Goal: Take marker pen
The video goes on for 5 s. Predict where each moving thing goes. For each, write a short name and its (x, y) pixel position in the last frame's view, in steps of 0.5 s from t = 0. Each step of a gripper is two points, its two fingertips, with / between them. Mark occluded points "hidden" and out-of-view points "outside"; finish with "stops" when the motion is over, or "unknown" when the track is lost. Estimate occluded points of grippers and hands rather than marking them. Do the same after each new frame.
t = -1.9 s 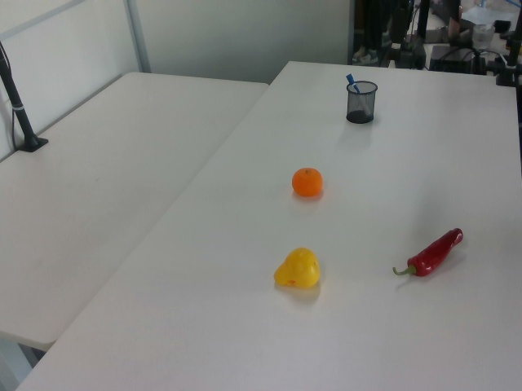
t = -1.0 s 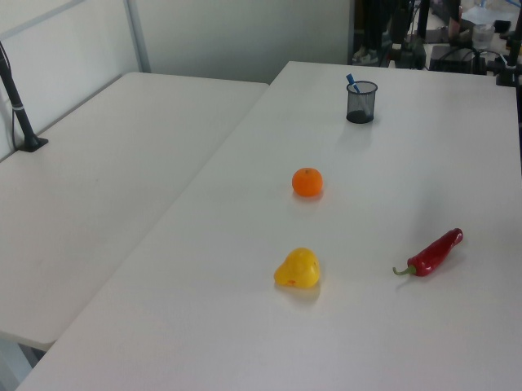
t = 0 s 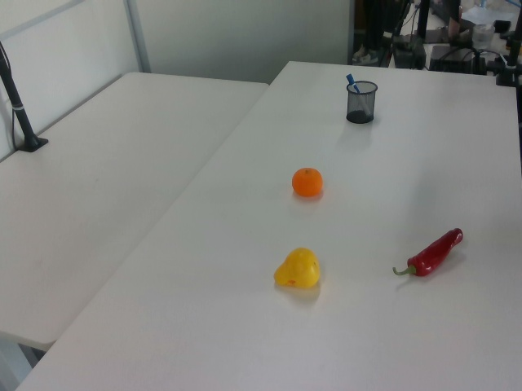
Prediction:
blue and white marker pen: (360, 96) (360, 96) (360, 96) (360, 96) (360, 96) (360, 96) (360, 96) (359, 84) (359, 40) (363, 9) (380, 31)
gripper: (394, 35)/(384, 47) (382, 30)/(369, 43) (378, 20)/(362, 33) (374, 39)/(356, 52) (361, 54)/(342, 66) (354, 65)/(337, 75) (348, 75)/(340, 81) (345, 75)/(342, 77) (344, 21)/(340, 24) outside (361, 6)/(357, 8)

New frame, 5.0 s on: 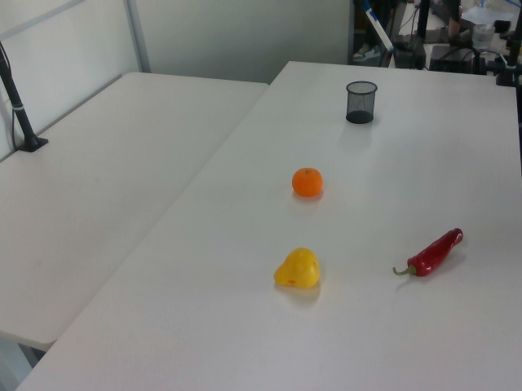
blue and white marker pen: (378, 27) (406, 87) (412, 140) (393, 181) (372, 202) (366, 215) stops
gripper: (360, 2)/(356, 4) (377, 73)/(375, 76) (378, 135)/(376, 138) (360, 172)/(359, 175) (339, 192)/(337, 195) (334, 204)/(332, 208) (338, 193)/(329, 210) (337, 190)/(327, 207) (366, 136)/(357, 152) (420, 70)/(409, 84) (427, 51)/(416, 63)

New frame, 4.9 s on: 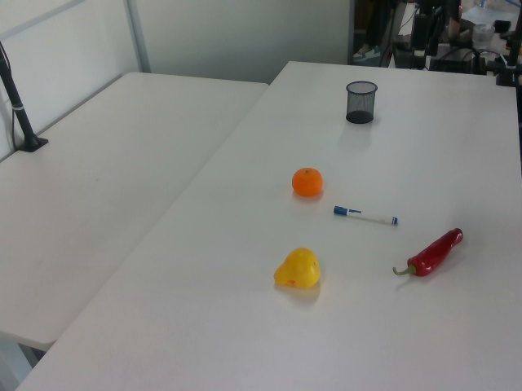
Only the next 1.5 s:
gripper: (430, 56)/(418, 68) (408, 42)/(397, 53) (398, 49)/(387, 61) (396, 51)/(386, 63)

